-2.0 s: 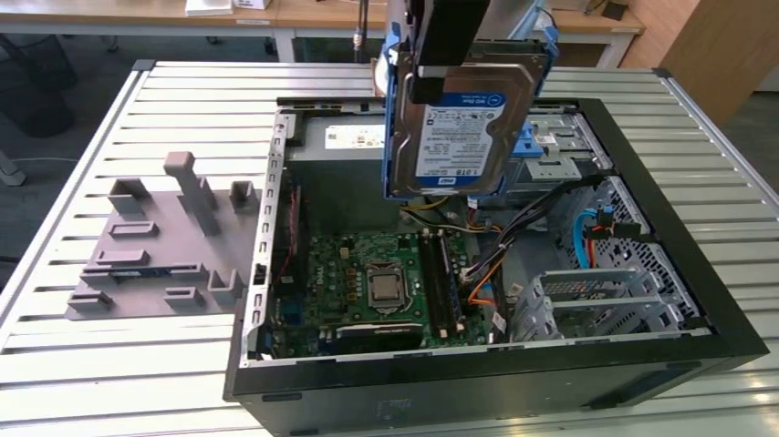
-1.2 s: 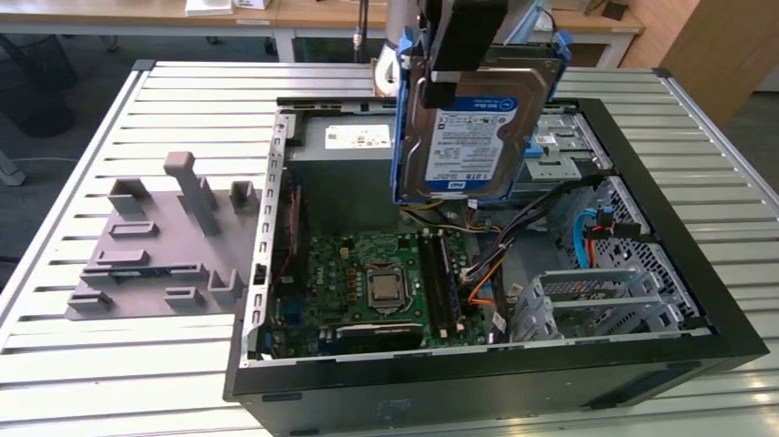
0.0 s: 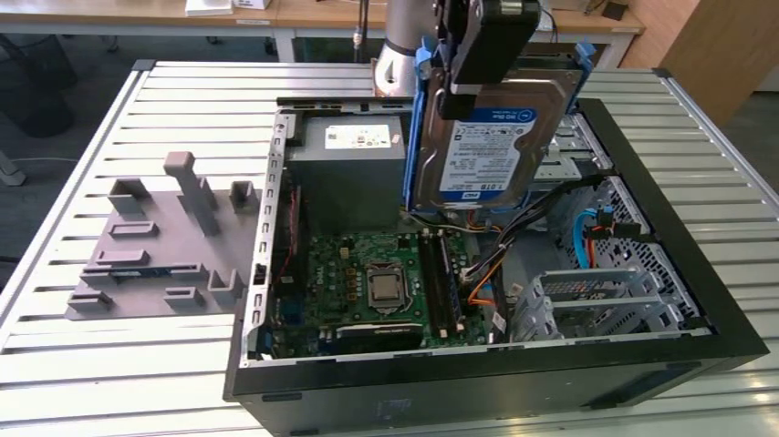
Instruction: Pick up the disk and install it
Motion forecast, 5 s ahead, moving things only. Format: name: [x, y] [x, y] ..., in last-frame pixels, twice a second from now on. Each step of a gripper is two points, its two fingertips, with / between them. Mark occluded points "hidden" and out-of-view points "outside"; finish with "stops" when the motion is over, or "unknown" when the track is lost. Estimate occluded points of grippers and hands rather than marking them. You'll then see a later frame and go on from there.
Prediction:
hard drive in blue caddy: [488, 135] [494, 139] [500, 144] [506, 149] [512, 154] [518, 160] [521, 164] [523, 168] [528, 173] [536, 176] [544, 180]
gripper: [451, 95]/[458, 117] [455, 102]/[461, 126] [462, 106]/[469, 130] [468, 109]/[476, 133] [474, 115]/[482, 140] [478, 122]/[486, 147] [480, 125]/[489, 151] [481, 128]/[490, 154] [486, 139]/[495, 166] [500, 146]/[510, 174] [515, 148]/[525, 176]

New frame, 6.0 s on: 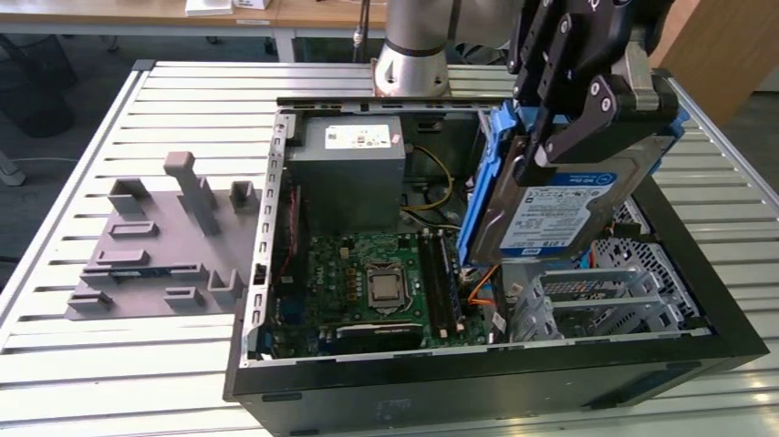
hard drive in blue caddy: [560, 187] [567, 191] [574, 195] [581, 197] [582, 200] [586, 203] [592, 205] [601, 207] [610, 208] [619, 208] [622, 209]
gripper: [522, 151]/[533, 179] [527, 157]/[538, 185] [540, 159]/[552, 188] [544, 161]/[557, 189] [545, 164]/[558, 193] [548, 168]/[561, 197] [554, 171]/[567, 199] [564, 172]/[577, 200] [574, 172]/[588, 201] [584, 173]/[598, 202] [586, 174]/[601, 202]

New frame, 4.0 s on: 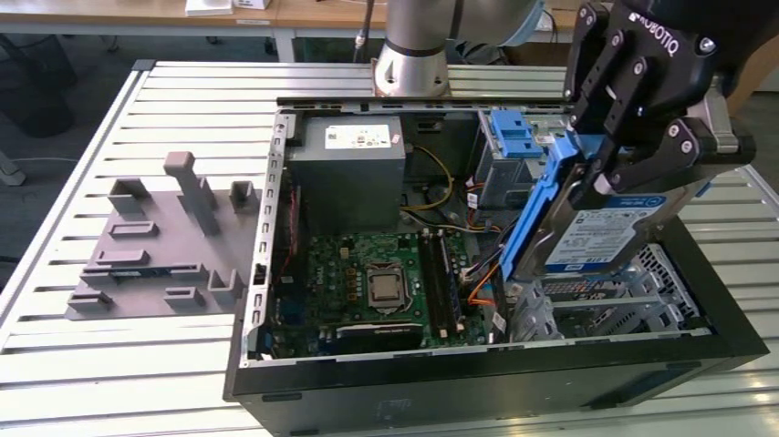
hard drive in blue caddy: [610, 208] [619, 208] [622, 209] [622, 209] [623, 209] [629, 209] [635, 212] [640, 216] [644, 220] [647, 222] [649, 225]
gripper: [574, 172]/[588, 201] [584, 173]/[598, 202] [586, 174]/[601, 202] [586, 174]/[601, 202] [586, 174]/[601, 202] [593, 174]/[608, 202] [601, 177]/[616, 205] [609, 180]/[624, 208] [613, 185]/[629, 213] [617, 187]/[633, 215] [620, 189]/[637, 217]

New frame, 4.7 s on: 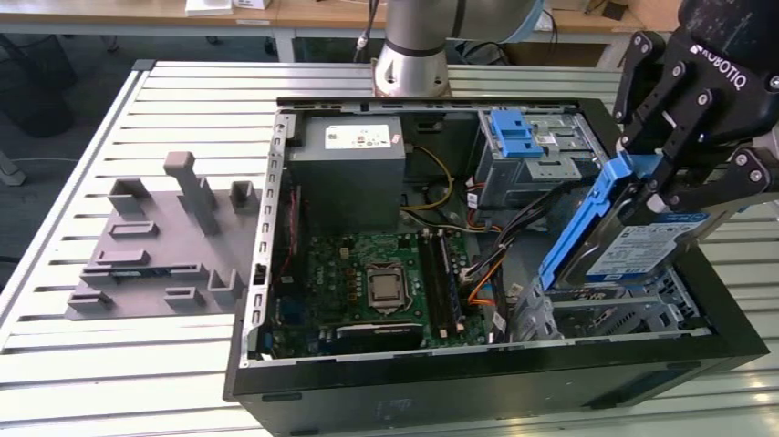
hard drive in blue caddy: [649, 223] [650, 226] [649, 228] [647, 230] [645, 232] [643, 234] [643, 234] [643, 234] [643, 234] [647, 245] [649, 248]
gripper: [619, 188]/[635, 216] [621, 190]/[637, 218] [621, 192]/[637, 220] [619, 196]/[635, 223] [617, 198]/[632, 226] [616, 200]/[631, 228] [616, 201]/[631, 228] [615, 201]/[631, 228] [615, 200]/[631, 229] [612, 195]/[634, 236] [611, 195]/[634, 237]

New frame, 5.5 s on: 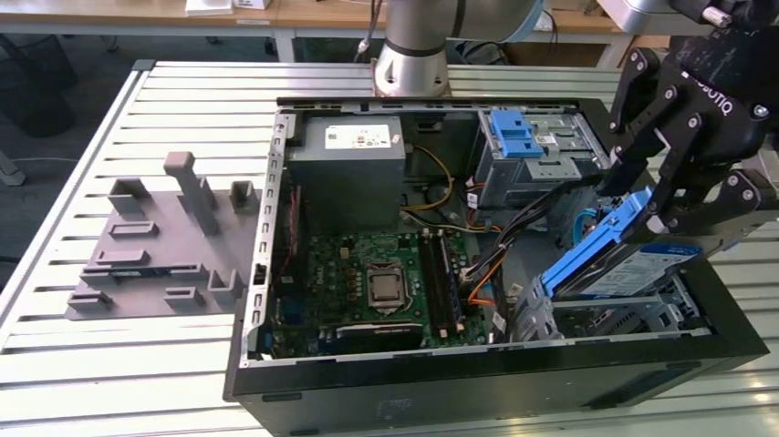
hard drive in blue caddy: [649, 248] [649, 248] [650, 248] [646, 245] [643, 244] [642, 245] [641, 246] [639, 246] [617, 270] [590, 299] [584, 305]
gripper: [612, 192]/[635, 234] [614, 192]/[636, 233] [616, 194]/[639, 235] [617, 201]/[633, 230] [607, 202]/[622, 230] [603, 203]/[617, 231] [600, 206]/[615, 234] [599, 207]/[613, 235] [598, 208]/[613, 237] [597, 205]/[615, 241] [607, 208]/[625, 242]

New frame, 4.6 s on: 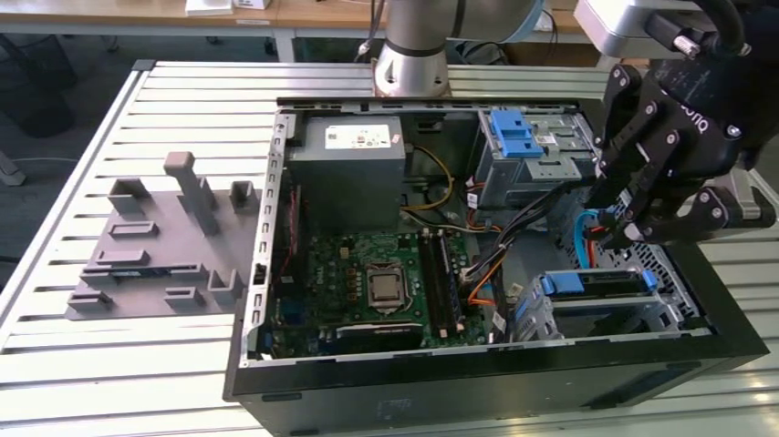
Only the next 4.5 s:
gripper: [598, 205]/[615, 241] [608, 208]/[625, 242] [613, 221]/[618, 231] [615, 225]/[616, 226] [615, 225]/[616, 226] [615, 225]/[616, 226] [617, 225]/[617, 226] [628, 224]/[628, 225] [639, 223]/[640, 223] [638, 217]/[638, 218]

